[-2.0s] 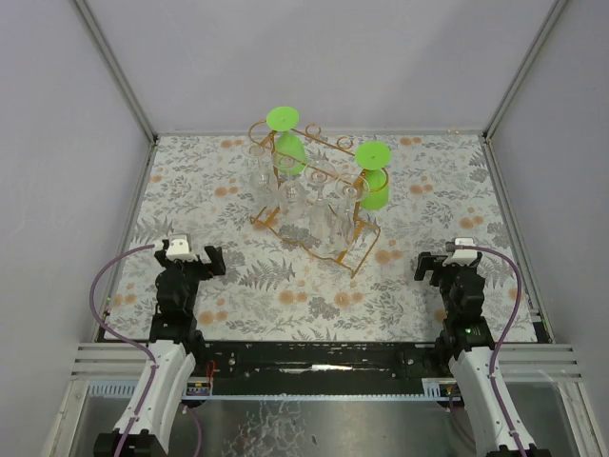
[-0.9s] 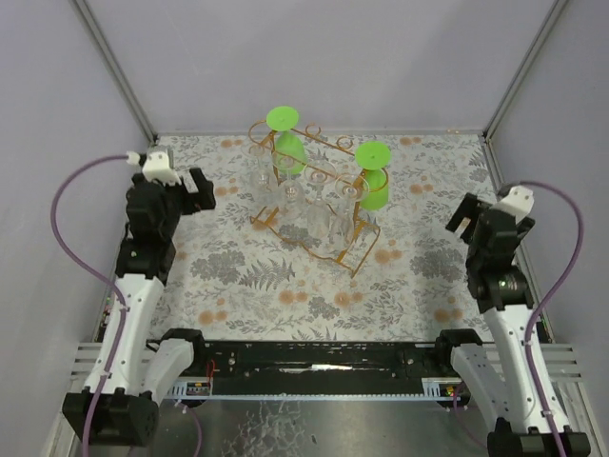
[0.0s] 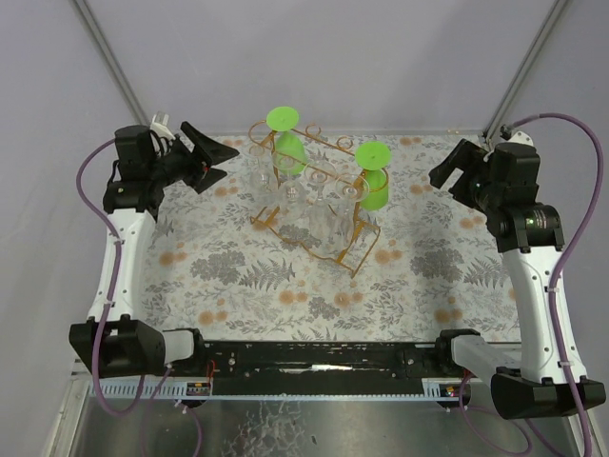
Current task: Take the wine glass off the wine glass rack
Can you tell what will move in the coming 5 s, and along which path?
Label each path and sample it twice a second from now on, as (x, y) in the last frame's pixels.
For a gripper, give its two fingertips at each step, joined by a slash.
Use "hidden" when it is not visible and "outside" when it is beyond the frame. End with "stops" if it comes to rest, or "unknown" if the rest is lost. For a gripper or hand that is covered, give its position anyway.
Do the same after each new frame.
clear wine glass: (262, 176) (262, 176) (262, 176) (262, 176) (265, 173) (259, 173) (257, 173) (247, 160) (231, 136) (249, 112) (304, 111)
robot's left gripper: (227, 171)/(237, 151) (238, 159)/(242, 145) (240, 147)/(242, 138) (249, 148)/(250, 142) (250, 147)/(250, 145) (244, 146)/(244, 145) (244, 146)/(244, 144) (243, 155)/(244, 154) (222, 133)/(223, 132) (248, 125)/(249, 126) (300, 152)/(301, 154)
robot's right gripper: (432, 172)/(463, 189) (433, 175)/(465, 192) (434, 178)/(466, 195) (436, 177)/(468, 195) (437, 178)/(469, 196) (437, 179)/(469, 197) (437, 181)/(469, 199) (437, 184)/(469, 201) (434, 183)/(466, 201) (425, 134)/(455, 152) (393, 122)/(411, 141)

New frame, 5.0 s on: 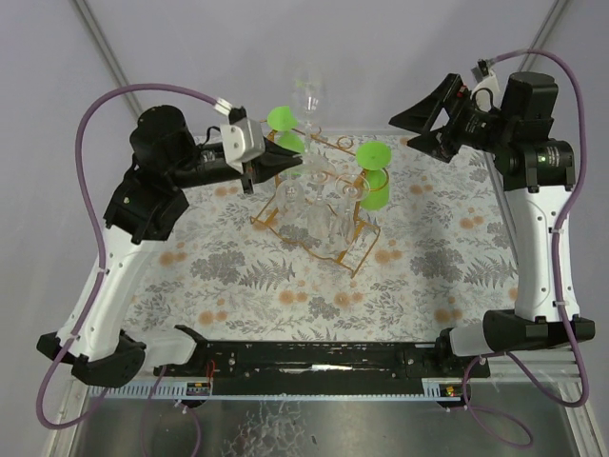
clear wine glass: (308, 111) (343, 149) (364, 170) (373, 175) (390, 160) (450, 167) (465, 188) (473, 205) stops
robot's left gripper: (303, 156)/(303, 159) (333, 212)/(333, 214) (346, 226)/(345, 229) (352, 229)/(352, 232) (351, 165)/(357, 203) (277, 106)/(306, 131) (252, 122)/(283, 140) (251, 138)/(283, 154) (250, 144)/(283, 159) (251, 149)/(283, 163) (235, 151)/(266, 156)
robot's right gripper: (391, 121)/(408, 141) (385, 121)/(392, 143) (383, 132)/(389, 153) (366, 153)/(374, 167) (385, 116)/(404, 125) (450, 136)/(483, 140) (467, 174)/(497, 180) (482, 192)/(509, 204) (471, 198)/(496, 209) (469, 190)/(501, 204) (510, 148)/(549, 167)

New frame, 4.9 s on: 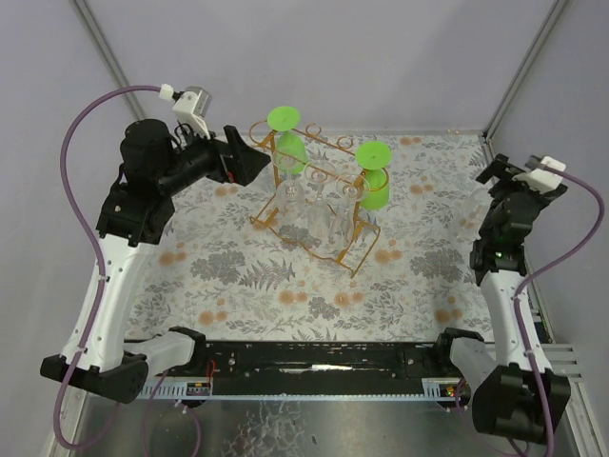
clear wine glass: (290, 190) (290, 190) (290, 190) (290, 190) (290, 190) (290, 190) (284, 185) (280, 186) (278, 186) (274, 186) (270, 187)
robot's left gripper: (239, 148)/(271, 157) (250, 175)/(268, 161) (268, 171)/(274, 157) (273, 166)/(276, 156) (274, 164)/(277, 156) (276, 162)/(277, 159) (276, 160)/(277, 159) (275, 160)/(275, 159) (273, 161)/(273, 160) (271, 162)/(271, 160) (263, 172)/(264, 171)
robot's right gripper: (502, 158)/(540, 176) (503, 99)/(549, 111) (478, 125)/(517, 138) (479, 125)/(517, 138) (479, 125)/(517, 138) (479, 125)/(518, 138) (481, 125)/(520, 139) (480, 129)/(519, 142) (479, 132)/(518, 145) (479, 133)/(519, 145) (475, 137)/(514, 150)

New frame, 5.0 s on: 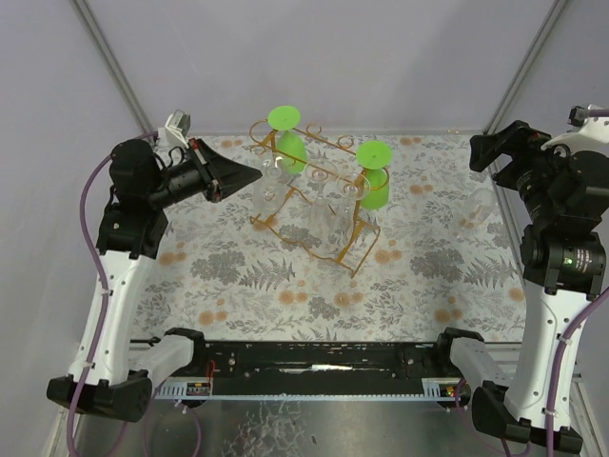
clear wine glass: (269, 187) (257, 164) (269, 122) (346, 142) (378, 177) (392, 190) (396, 200) (405, 196) (447, 158) (476, 173) (462, 184)
robot's left gripper: (262, 173)/(262, 173) (247, 168)/(248, 168) (268, 150)/(268, 152) (320, 188)/(320, 190) (341, 227)/(340, 229) (349, 236)/(349, 238) (356, 240)/(355, 242) (358, 236)/(356, 244) (353, 171)/(361, 223) (309, 115)/(339, 152) (277, 112)/(311, 133)
robot's right gripper: (475, 137)/(513, 150) (472, 122)/(509, 136) (441, 118)/(465, 136) (431, 126)/(449, 144) (421, 142)/(429, 162) (415, 150)/(418, 171) (404, 161)/(407, 181) (404, 169)/(411, 185) (457, 119)/(480, 132) (483, 139)/(515, 153) (457, 142)/(487, 150)

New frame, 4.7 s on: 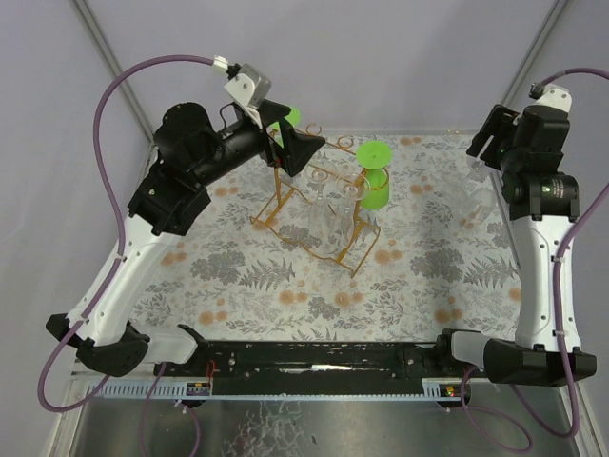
clear wine glass: (473, 176) (452, 192) (441, 205) stops
robot's left gripper: (291, 110)/(325, 138) (275, 117)/(308, 136) (274, 121)/(308, 140) (274, 126)/(307, 143) (273, 125)/(307, 144) (272, 126)/(305, 145) (272, 130)/(304, 149) (273, 146)/(303, 152) (280, 175)/(293, 157) (294, 186)/(303, 170) (307, 183)/(313, 173)
robot's right gripper: (477, 139)/(508, 150) (434, 166)/(462, 169) (431, 186)/(458, 189) (430, 189)/(456, 194) (430, 190)/(455, 195) (430, 195)/(456, 200) (433, 183)/(465, 190) (457, 129)/(496, 138) (473, 140)/(514, 152) (469, 146)/(508, 159) (467, 146)/(506, 159)

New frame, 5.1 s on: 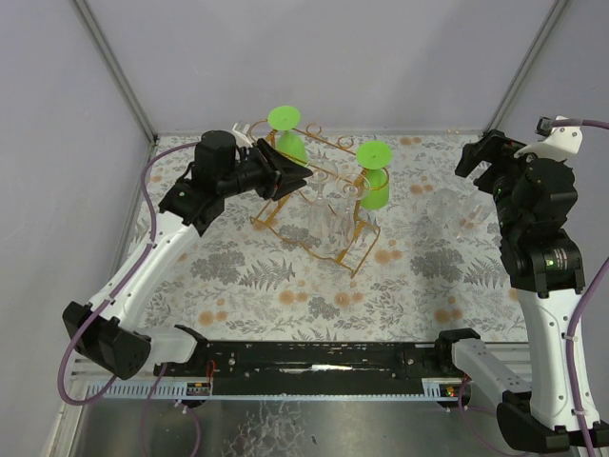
clear champagne flute: (320, 207) (320, 207) (319, 201) (316, 199) (313, 198) (306, 199) (313, 144) (346, 124) (371, 127) (375, 129) (374, 132)
robot's left gripper: (308, 181)/(312, 173) (311, 175)/(312, 172) (311, 174)/(312, 173) (309, 171)/(309, 170) (305, 172)/(305, 171) (296, 178)/(297, 177) (279, 130)/(279, 130) (325, 155)/(325, 157) (335, 197)/(335, 199) (337, 191)/(337, 193) (338, 196)/(338, 198)
robot's right gripper: (467, 145)/(506, 159) (466, 145)/(505, 158) (466, 146)/(505, 159) (467, 146)/(509, 160) (467, 146)/(508, 160) (468, 150)/(509, 164) (469, 149)/(511, 162) (411, 101)/(441, 112) (384, 105)/(396, 125) (394, 123)/(409, 143) (403, 111)/(415, 133)

